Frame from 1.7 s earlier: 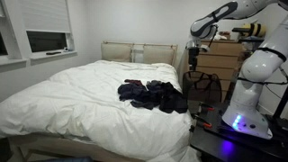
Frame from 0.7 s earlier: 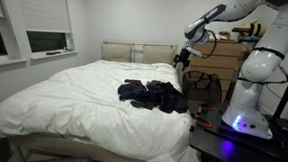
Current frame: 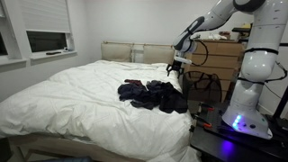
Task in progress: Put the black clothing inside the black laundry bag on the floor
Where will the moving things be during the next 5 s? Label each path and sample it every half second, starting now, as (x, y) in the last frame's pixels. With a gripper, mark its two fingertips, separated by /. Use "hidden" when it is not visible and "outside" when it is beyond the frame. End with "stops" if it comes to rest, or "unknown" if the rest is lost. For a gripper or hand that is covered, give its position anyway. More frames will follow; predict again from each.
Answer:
black garment: (173, 99) (173, 99) (173, 99) (173, 99) (173, 99) (173, 98) (173, 96) (172, 87) (171, 78) (173, 72) (175, 67)
gripper: (178, 79)/(168, 76) (176, 85)/(167, 83) (176, 89)/(167, 87) (176, 90)/(167, 89) (174, 91)/(168, 90) (172, 90)/(171, 90) (170, 83)/(169, 83) (170, 67)/(170, 67) (174, 58)/(174, 58) (178, 47)/(178, 47) (181, 40)/(181, 40)

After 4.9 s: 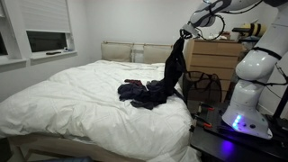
black garment: (174, 68) (179, 63) (183, 59) (192, 56) (199, 60) (202, 63) (203, 66) (198, 72) (193, 77) (192, 82) (187, 88)
gripper: (181, 41)/(181, 40) (180, 35)/(180, 35) (190, 30)/(189, 30) (203, 30)/(203, 30) (212, 36)/(211, 36) (219, 39)/(218, 39) (218, 42)/(217, 42) (208, 47)/(208, 47) (203, 60)/(203, 61) (203, 69)/(203, 69) (204, 72)/(201, 73)

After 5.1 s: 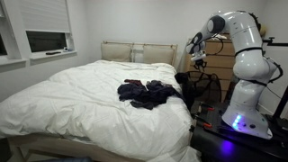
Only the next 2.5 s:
black garment: (187, 89) (190, 104) (191, 111) stops
gripper: (204, 72)/(201, 72) (205, 68)/(197, 70) (200, 65)/(191, 66) (190, 62)/(182, 63) (189, 58)/(182, 60) (189, 57)/(182, 58)

